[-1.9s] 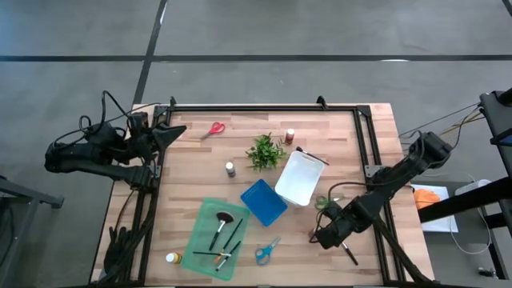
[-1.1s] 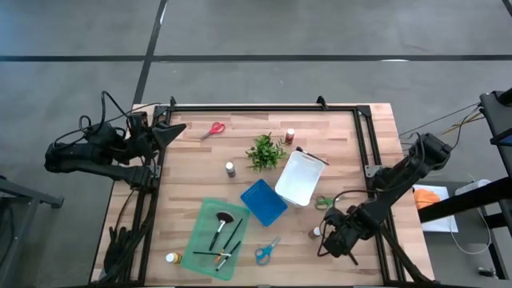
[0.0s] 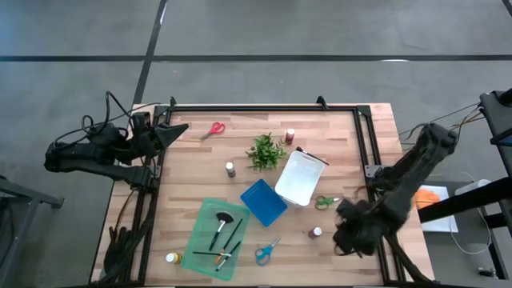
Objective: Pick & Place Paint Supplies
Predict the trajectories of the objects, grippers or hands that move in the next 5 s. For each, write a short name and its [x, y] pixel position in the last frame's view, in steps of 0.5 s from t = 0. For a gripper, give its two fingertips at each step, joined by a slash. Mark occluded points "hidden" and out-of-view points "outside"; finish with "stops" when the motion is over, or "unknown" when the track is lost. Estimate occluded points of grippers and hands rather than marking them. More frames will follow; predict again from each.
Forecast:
thick black brush with silver ferrule: [354, 243] [338, 174] [276, 146] [259, 180] [242, 213] [229, 240] [229, 242] stops
robot's left gripper: [189, 126]/[188, 127] [194, 128]/[193, 130] [202, 126]/[203, 128] [200, 119]/[201, 121] [200, 119]/[201, 121] [199, 118]/[201, 119] stops
robot's right gripper: [339, 229]/[339, 229] [335, 158]/[335, 158] [269, 137]/[269, 137] [233, 197]/[233, 197] [212, 215]/[212, 215] [211, 220]/[211, 220] [212, 222]/[211, 218] [223, 218]/[221, 210] [245, 158]/[246, 149] [299, 123]/[305, 117] [305, 144]/[312, 142]

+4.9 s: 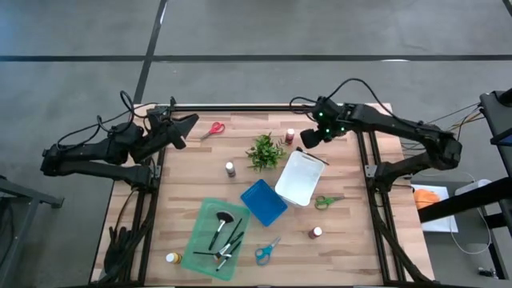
thin black brush: [313, 156] [313, 156] [313, 156] [313, 156] [313, 156] [313, 156] [313, 156] [313, 156] [313, 156] [318, 153] [323, 150]
robot's right gripper: [306, 141]/[312, 139] [311, 152]/[319, 151] [326, 161]/[333, 161] [328, 161]/[334, 158] [326, 161]/[332, 158] [326, 161]/[331, 159] [327, 165]/[330, 163] [328, 165]/[329, 165] [327, 165]/[329, 164] [327, 167]/[329, 167] [331, 163]/[331, 163]

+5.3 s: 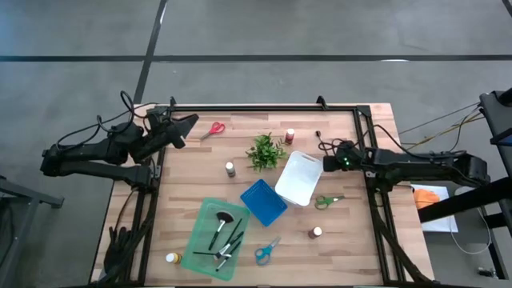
thin black brush: [325, 148] [327, 147] [321, 145] [315, 144] stops
robot's left gripper: [198, 115]/[199, 116] [198, 115]/[199, 117] [198, 115]/[199, 117] [198, 116]/[199, 117] [199, 116]/[200, 117] [202, 118]/[203, 119] [206, 119]/[207, 121] stops
robot's right gripper: [330, 162]/[330, 162] [332, 159]/[332, 159] [332, 147]/[332, 147] [333, 141]/[333, 141] [326, 141]/[326, 141] [313, 136]/[318, 136] [305, 132]/[310, 133] [303, 130]/[308, 130] [302, 133]/[307, 133] [300, 137]/[305, 138] [297, 139]/[302, 141]

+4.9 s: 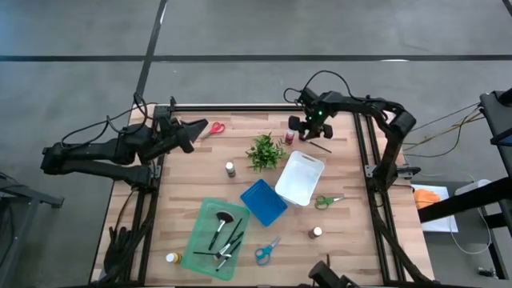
robot's right gripper: [298, 137]/[303, 139] [295, 141]/[301, 142] [296, 138]/[301, 139] [302, 140]/[302, 140] [307, 135]/[308, 135] [302, 133]/[302, 133] [302, 132]/[308, 131] [301, 136]/[308, 135] [300, 138]/[307, 137] [304, 140]/[308, 139] [310, 135]/[310, 135]

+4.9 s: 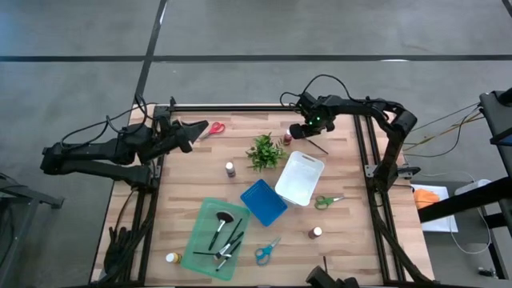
thin black brush: [314, 144] [314, 144] [314, 144] [314, 144] [314, 144] [314, 144] [315, 143] [318, 141] [307, 144] [285, 150] [278, 148]
robot's left gripper: [208, 122]/[209, 123] [208, 122]/[209, 123] [208, 122]/[209, 123] [208, 122]/[209, 124] [208, 122]/[209, 124] [208, 122]/[209, 123] [208, 122]/[209, 123] [208, 122]/[209, 123] [211, 128]/[212, 130] [240, 148]/[240, 151] [275, 153]/[275, 163]
robot's right gripper: [307, 138]/[308, 138] [309, 131]/[309, 131] [305, 132]/[307, 132] [303, 135]/[309, 130] [299, 138]/[304, 132] [298, 139]/[302, 133] [302, 140]/[304, 136] [309, 132]/[309, 132] [298, 127]/[298, 127] [280, 131]/[280, 131] [272, 128]/[272, 128]

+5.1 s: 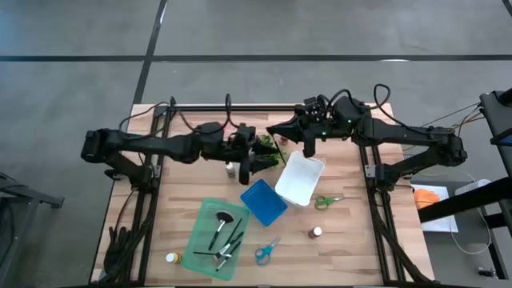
thin black brush: [278, 147] [280, 145] [282, 147] [282, 147] [282, 147] [279, 147] [274, 156] [263, 178] [231, 210] [210, 234] [214, 246]
robot's left gripper: [279, 152]/[279, 163] [286, 154]/[286, 158] [283, 162]/[282, 164] [284, 157]/[284, 159] [284, 157]/[283, 164] [284, 151]/[284, 158] [283, 156]/[283, 157] [267, 180]/[266, 180] [228, 215]/[228, 216] [210, 239]/[211, 241] [213, 237]/[210, 245]
robot's right gripper: [272, 128]/[272, 128] [273, 127]/[273, 127] [278, 127]/[278, 127] [277, 127]/[277, 127] [278, 126]/[278, 126] [275, 129]/[275, 129] [272, 128]/[272, 128] [274, 127]/[274, 127] [278, 130]/[277, 124] [282, 133]/[280, 126] [282, 134]/[280, 128]

